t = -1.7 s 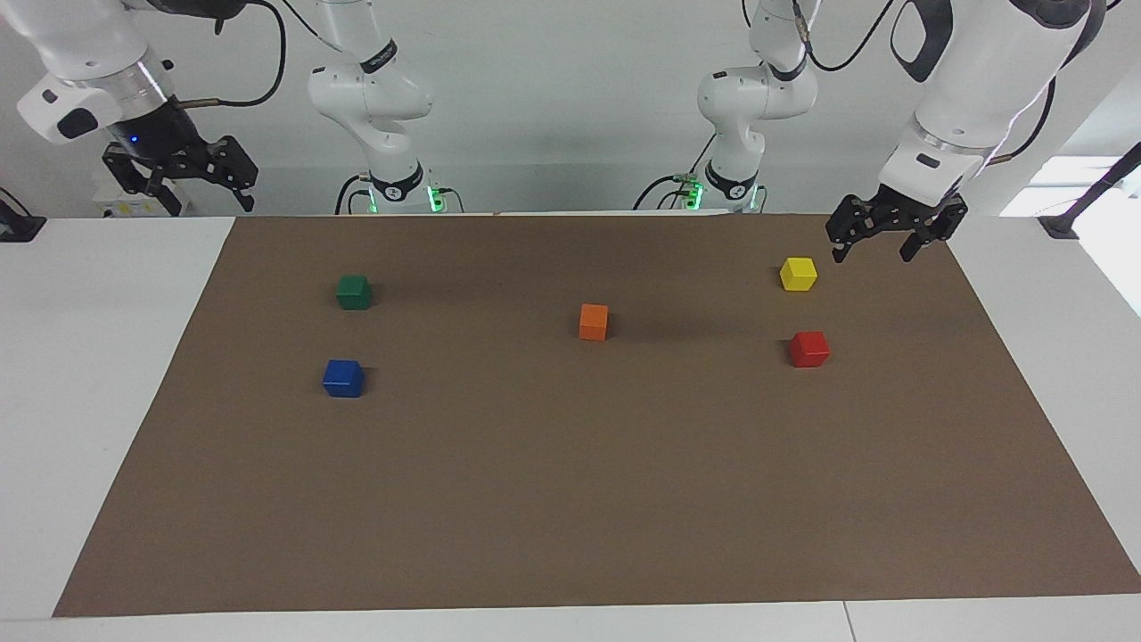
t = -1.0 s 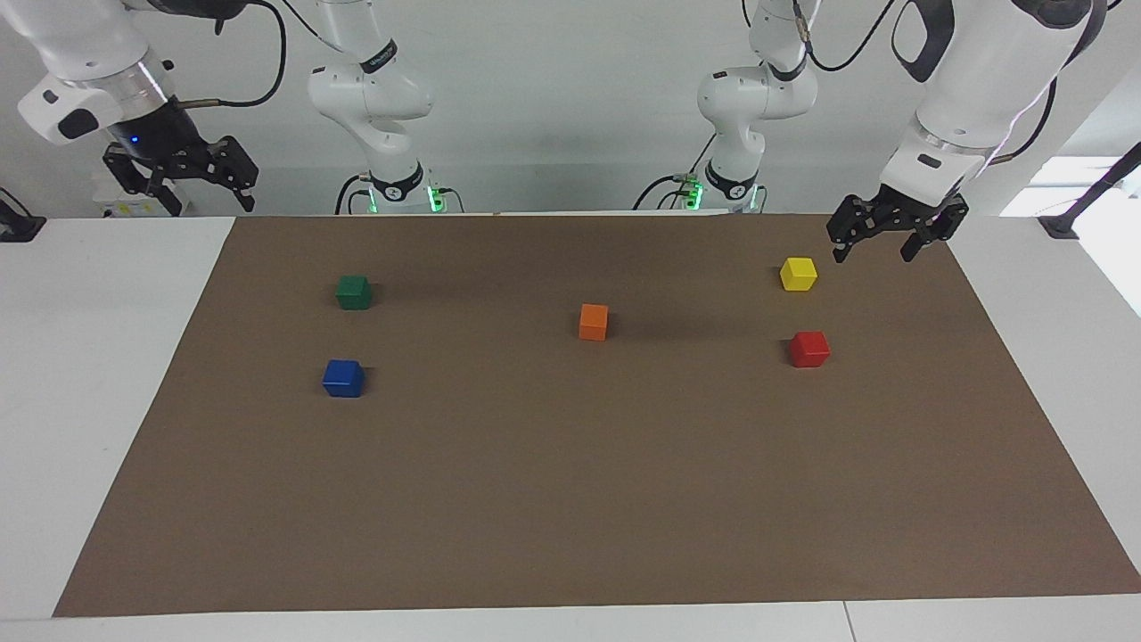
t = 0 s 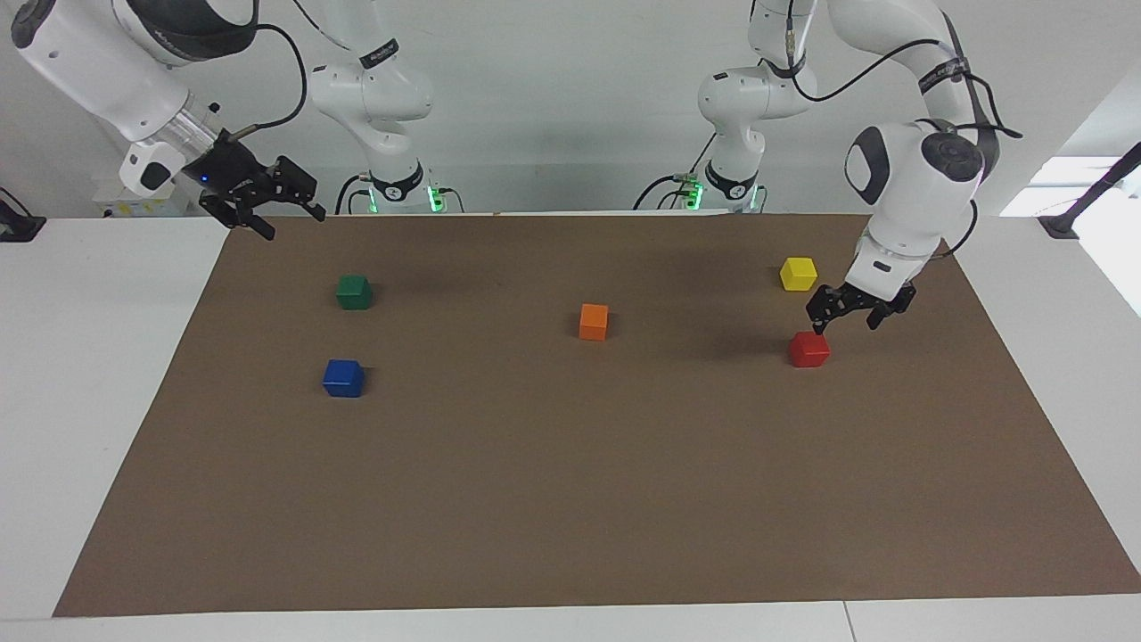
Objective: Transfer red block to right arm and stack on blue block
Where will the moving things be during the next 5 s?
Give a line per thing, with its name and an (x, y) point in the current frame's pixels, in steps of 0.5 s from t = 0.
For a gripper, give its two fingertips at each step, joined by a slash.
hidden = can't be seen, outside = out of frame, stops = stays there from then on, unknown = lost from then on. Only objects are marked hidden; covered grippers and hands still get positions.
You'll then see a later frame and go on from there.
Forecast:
red block: (809, 350) (809, 350) (810, 350) (806, 344) (759, 291) (677, 221) (609, 182) (586, 184) (572, 187) stops
robot's left gripper: (820, 332)/(870, 326) (797, 350)/(842, 343) (792, 353)/(836, 347) (793, 356)/(817, 353) (745, 314)/(770, 305) (649, 224)/(670, 212) (601, 198)/(609, 178) (578, 204)/(574, 179) (571, 208)/(564, 184) stops
robot's right gripper: (274, 234)/(321, 217) (330, 254)/(351, 219) (383, 255)/(380, 211) (452, 234)/(426, 195) (502, 212)/(465, 180) (539, 195)/(496, 167) (556, 195)/(513, 171) (571, 210)/(530, 186) (586, 207)/(545, 181) (591, 202)/(565, 184) (593, 207)/(568, 188)

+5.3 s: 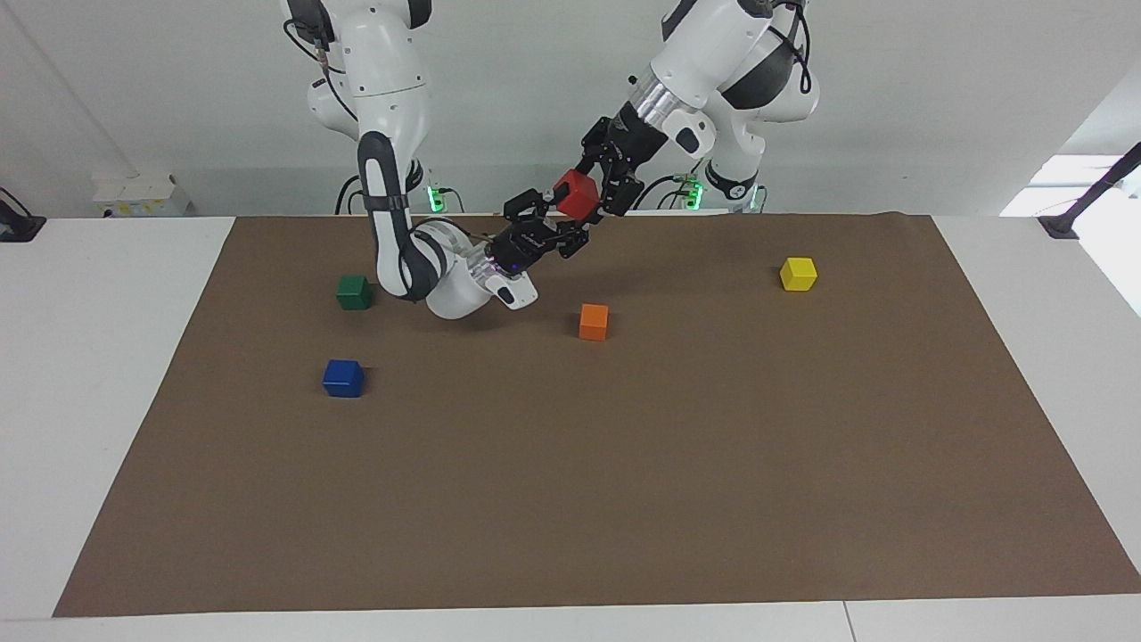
red block: (576, 194) (561, 206) (502, 200) (429, 201) (370, 243) (334, 300) (329, 342) (333, 362) stops
robot's left gripper: (589, 221)/(575, 180) (688, 257)/(675, 218) (769, 276)/(787, 248) (805, 260)/(844, 238) (826, 251)/(877, 235) (847, 259)/(902, 245) (851, 258)/(907, 245) (834, 240)/(893, 232) (846, 241)/(907, 235) stops
robot's right gripper: (595, 208)/(570, 188) (580, 223)/(562, 200) (515, 218)/(507, 192) (438, 216)/(449, 191) (355, 260)/(383, 247) (319, 315)/(352, 312) (315, 353)/(346, 355) (321, 372)/(351, 374) (317, 373)/(347, 375) (318, 373)/(348, 376) (305, 371)/(350, 375)

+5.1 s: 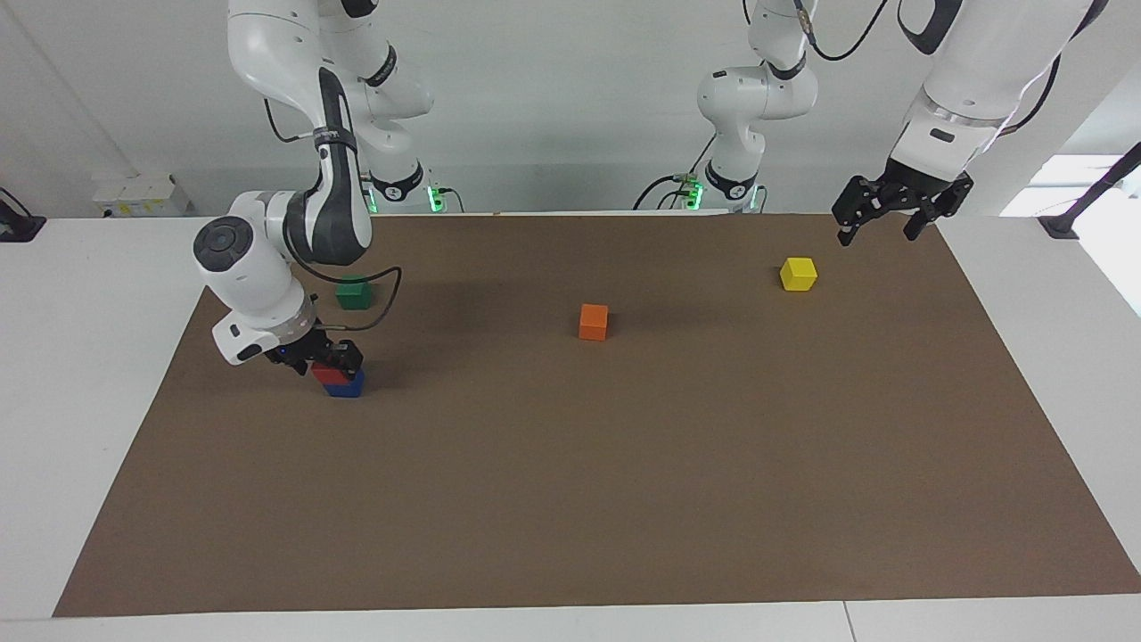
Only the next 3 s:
robot's right gripper: (305, 371)/(350, 375) (290, 367)/(342, 370) (231, 317)/(296, 310) (211, 236)/(278, 229) (197, 200)/(265, 193) (194, 212)/(263, 208) (201, 205)/(268, 201)

